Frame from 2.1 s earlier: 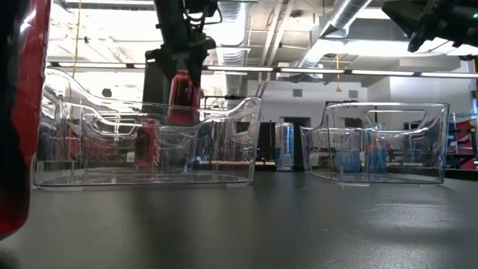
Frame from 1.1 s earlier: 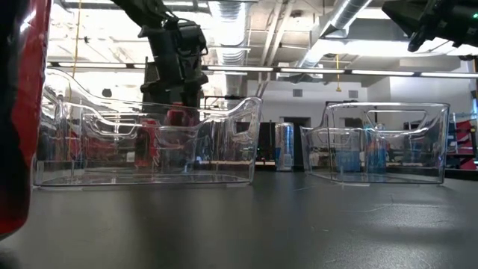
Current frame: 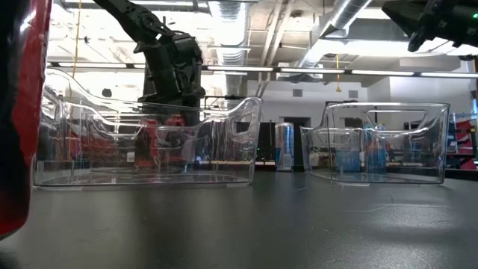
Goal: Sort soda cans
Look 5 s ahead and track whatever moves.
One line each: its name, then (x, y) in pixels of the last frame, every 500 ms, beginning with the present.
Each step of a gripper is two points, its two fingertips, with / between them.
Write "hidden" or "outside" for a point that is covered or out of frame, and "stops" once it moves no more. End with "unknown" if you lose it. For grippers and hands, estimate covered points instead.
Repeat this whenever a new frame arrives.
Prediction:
robot's left gripper: (170, 129)/(188, 128) (170, 129)/(189, 128) (170, 128)/(190, 128) (177, 109)/(196, 108) (200, 79)/(218, 76) (220, 60)/(239, 58) (203, 81)/(221, 82) (181, 61)/(200, 57) (179, 58)/(197, 57) (185, 48)/(203, 47) (186, 46)/(203, 47)
robot's right gripper: (383, 5)/(382, 8) (383, 5)/(382, 8) (383, 5)/(382, 8) (383, 5)/(382, 8) (381, 7)/(381, 10) (370, 28)/(370, 30) (340, 45)/(344, 49) (317, 65)/(324, 67) (334, 103)/(342, 103) (335, 119)/(342, 119) (333, 116)/(343, 113)

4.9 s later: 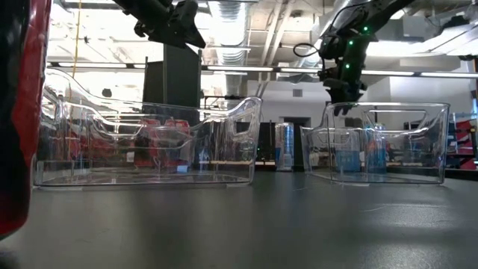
white and blue soda can: (347, 149) (347, 149) (347, 149) (347, 149) (347, 149) (347, 149) (347, 149) (347, 134) (341, 108) (330, 83) (323, 70)
robot's right gripper: (333, 117)/(343, 115) (331, 108)/(338, 106) (336, 110)/(344, 107) (338, 117)/(348, 118) (339, 137)/(349, 137) (342, 146)/(350, 146) (344, 145)/(351, 145) (343, 129)/(350, 129) (337, 97)/(342, 99) (330, 73)/(331, 79) (328, 60)/(322, 67)

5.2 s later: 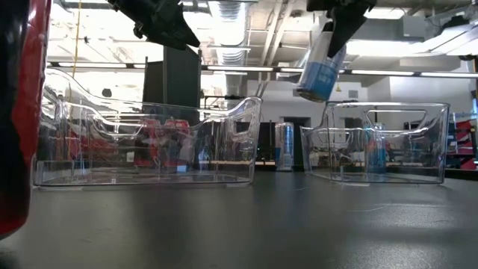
white and blue soda can: (322, 66) (308, 55) (275, 53) (241, 51) (212, 54) (202, 78) (205, 106) (211, 124) (228, 133) (231, 136) (230, 137)
clear plastic bin: (145, 138) (145, 138) (145, 138) (145, 138) (145, 138) (145, 138) (145, 138) (150, 139) (173, 140) (181, 141) (182, 141)
robot's left gripper: (186, 48)/(198, 46) (186, 48)/(198, 46) (186, 48)/(198, 46) (179, 41)/(193, 38) (154, 33)/(168, 31) stops
robot's right gripper: (328, 57)/(321, 64) (316, 44)/(308, 53) (296, 17)/(286, 30) (255, 12)/(242, 25) (222, 44)/(208, 52) (217, 61)/(205, 66) (217, 96)/(202, 96) (225, 120)/(210, 119) (243, 124)/(230, 125) (241, 126)/(230, 126) (240, 129)/(229, 127)

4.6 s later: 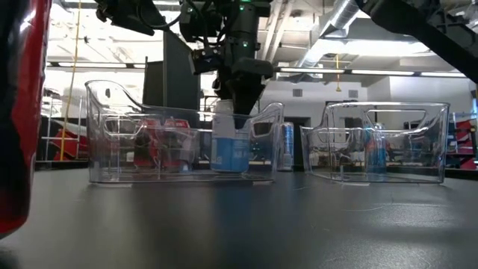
robot's right gripper: (241, 128)/(231, 128) (240, 129)/(228, 127) (242, 127)/(229, 126) (239, 115)/(227, 113) (240, 106)/(228, 104) (242, 70)/(233, 71) (268, 85)/(274, 88) (275, 123)/(283, 126) (277, 134)/(285, 137) stops

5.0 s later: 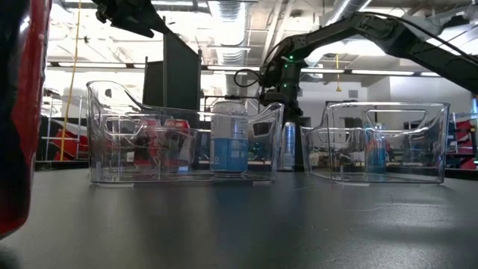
slim silver and blue can: (286, 146) (283, 145) (287, 130) (295, 107) (303, 84) (317, 96) (326, 121) (321, 130) (317, 140) stops
robot's right gripper: (278, 135)/(284, 138) (275, 134)/(281, 137) (276, 109)/(281, 112) (289, 51)/(293, 58) (289, 47)/(293, 56) (315, 79)/(319, 83) (314, 111)/(319, 114) (307, 124)/(313, 127) (304, 126)/(311, 129) (304, 126)/(312, 130) (300, 117)/(308, 121)

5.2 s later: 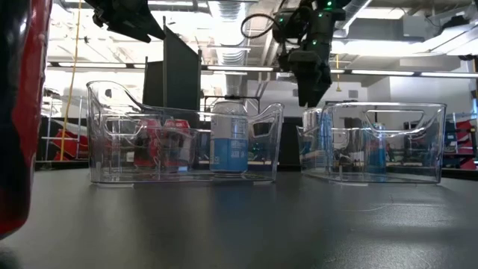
robot's right gripper: (301, 107)/(310, 112) (332, 104)/(350, 104) (357, 116)/(379, 113) (356, 117)/(377, 114) (359, 132)/(380, 128) (358, 134)/(379, 129) (355, 130)/(376, 126) (363, 125)/(384, 120) stops

